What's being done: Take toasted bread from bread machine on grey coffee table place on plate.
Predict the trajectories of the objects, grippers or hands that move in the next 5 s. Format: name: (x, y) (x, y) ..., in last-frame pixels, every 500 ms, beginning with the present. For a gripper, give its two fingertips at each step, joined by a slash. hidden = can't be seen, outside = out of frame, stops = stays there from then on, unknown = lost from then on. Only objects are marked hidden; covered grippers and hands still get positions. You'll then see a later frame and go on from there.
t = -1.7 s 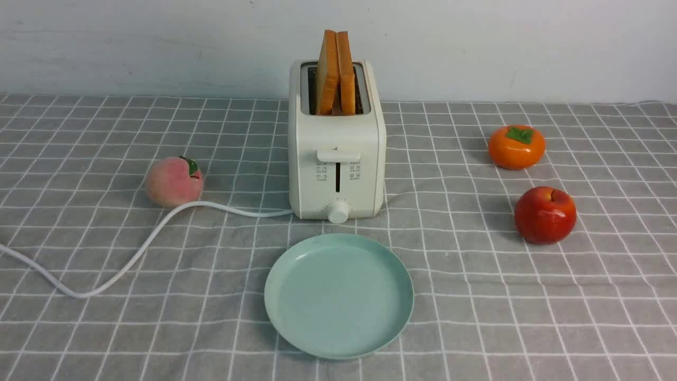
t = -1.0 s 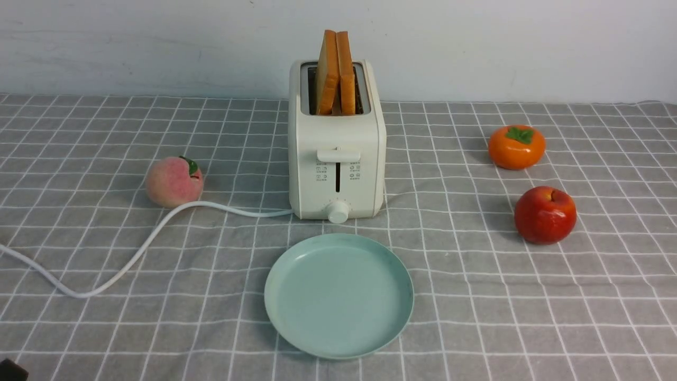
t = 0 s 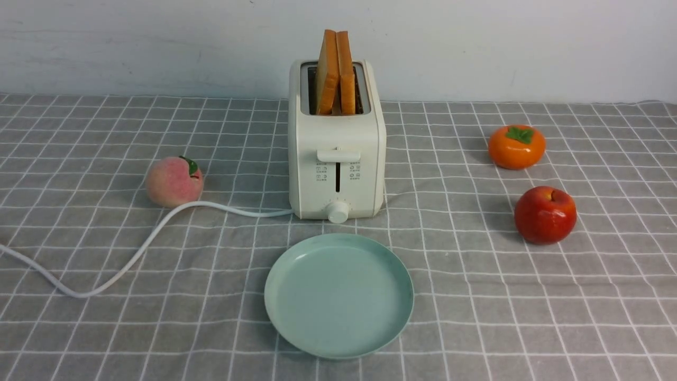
toast slice: (346, 74) (346, 74) (346, 74) (347, 74) (349, 59) (355, 21) (426, 27) (462, 134) (398, 256) (382, 270) (365, 284)
robot's left gripper: outside (36, 342)/(36, 342) (63, 324)/(63, 324) (63, 324)/(63, 324) (63, 336)/(63, 336) (63, 337)/(63, 337) (63, 326)/(63, 326) (63, 316)/(63, 316) (63, 317)/(63, 317) (63, 335)/(63, 335) (76, 306)/(76, 306)
robot's right gripper: outside (536, 180)/(545, 180) (362, 113)/(401, 106) (336, 95)/(369, 88) (353, 79)/(361, 77) outside outside (513, 98)/(518, 100) (413, 214)/(416, 218) (394, 249)/(403, 258) (507, 212)/(521, 214)

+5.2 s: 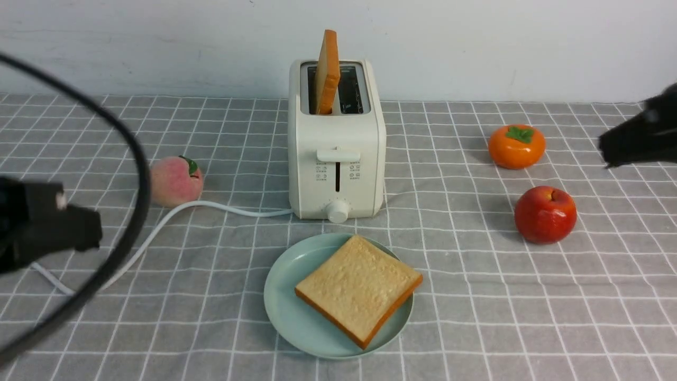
toast slice: (359, 290) (359, 290) (359, 290) (359, 290) (359, 290) (359, 290) (364, 291) (380, 289) stops
toast slice: (328, 73) (328, 73) (328, 73) (331, 72) (276, 4) (334, 225) (383, 261) (380, 276) (361, 285) stops
light green plate: (338, 295) (338, 295) (338, 295) (338, 295) (338, 295) (338, 295) (344, 294) (361, 289) stops
robot's left gripper: (98, 229)/(98, 229) (255, 95)/(255, 95) (320, 65)/(355, 60) (333, 74)/(341, 74) outside (316, 197)/(324, 195) (358, 245)/(365, 244) (330, 260)/(357, 262) (241, 223)/(249, 224) (74, 241)/(74, 241) (49, 297)/(49, 297)
robot's right gripper: (607, 145)/(607, 145) outside outside outside outside outside outside outside outside outside outside

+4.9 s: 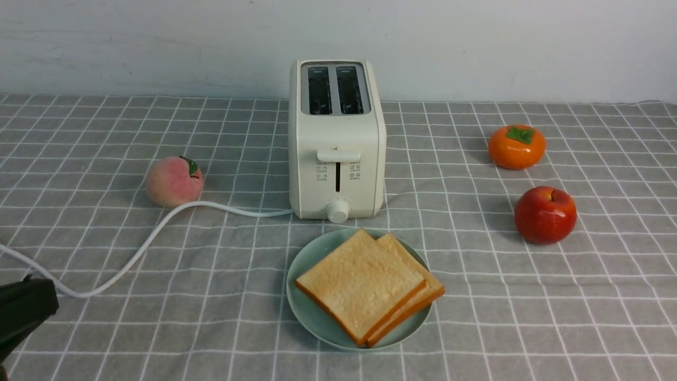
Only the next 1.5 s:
robot's left gripper: (48, 294)/(48, 294) outside outside outside

